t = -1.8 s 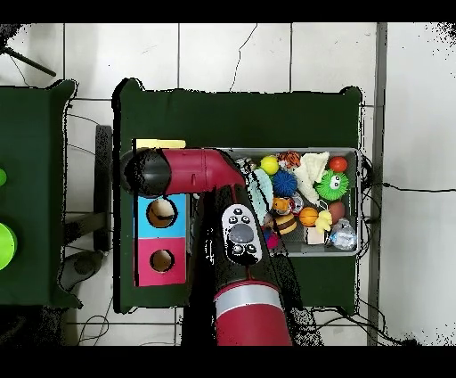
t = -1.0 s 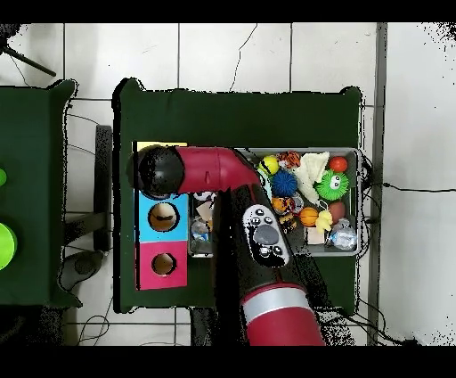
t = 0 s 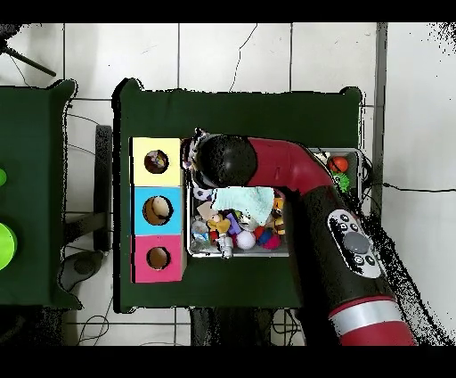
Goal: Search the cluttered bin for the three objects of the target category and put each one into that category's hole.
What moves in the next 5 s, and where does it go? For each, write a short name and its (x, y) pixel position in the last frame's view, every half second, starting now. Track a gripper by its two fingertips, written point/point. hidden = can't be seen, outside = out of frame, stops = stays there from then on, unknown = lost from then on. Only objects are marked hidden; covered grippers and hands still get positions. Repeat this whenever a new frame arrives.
gripper: (203, 149)/(203, 149) (197, 149)/(197, 149) (167, 152)/(167, 152) (134, 154)/(134, 154) (129, 154)/(129, 154) (133, 152)/(133, 152) (139, 159)/(139, 159) (151, 161)/(151, 161) (160, 158)/(160, 158) (162, 153)/(162, 153) (164, 153)/(164, 153)

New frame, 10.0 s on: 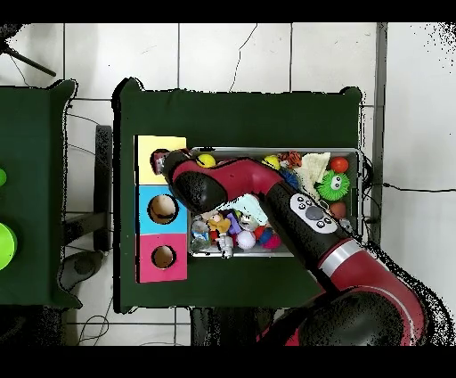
gripper: (158, 147)/(160, 146) (155, 147)/(155, 147) (155, 146)/(155, 146) (159, 148)/(159, 148) (153, 150)/(153, 150) (153, 150)/(153, 150) (153, 150)/(153, 150) (150, 151)/(150, 150) (150, 151)/(151, 151) (150, 152)/(153, 151) (150, 154)/(156, 151)

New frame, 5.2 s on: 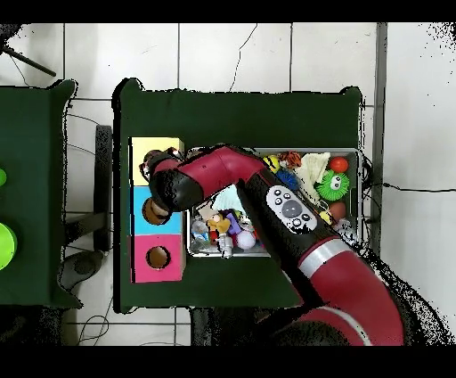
gripper: (152, 156)/(158, 152) (154, 159)/(161, 153) (159, 165)/(167, 158) (160, 162)/(170, 156) (170, 157)/(170, 157) stops

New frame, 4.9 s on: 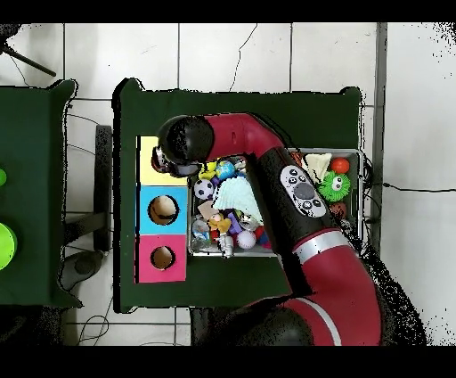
gripper: (171, 157)/(171, 157) (172, 155)/(172, 155) (190, 140)/(190, 140) (197, 136)/(197, 136) (207, 139)/(207, 139) (217, 143)/(217, 143) (240, 150)/(240, 150) (255, 174)/(255, 174) (238, 191)/(238, 191) (212, 203)/(212, 203) (206, 210)/(216, 205)

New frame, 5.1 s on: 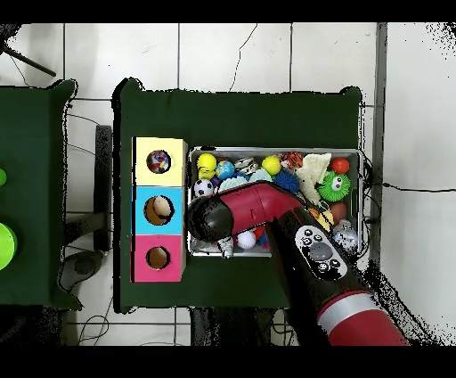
light blue cloth: (246, 195) (246, 195) (246, 190) (245, 181) (242, 178) (249, 178) (273, 181) (289, 183) (292, 183) stops
gripper: (207, 209)/(215, 206) (206, 208)/(219, 202) (215, 188)/(227, 183) (222, 165)/(234, 159) (221, 158)/(222, 157) (226, 157)/(226, 157) (275, 172)/(275, 172) (310, 180)/(310, 180) (320, 176)/(320, 176) (316, 172)/(316, 172) (323, 167)/(323, 167)

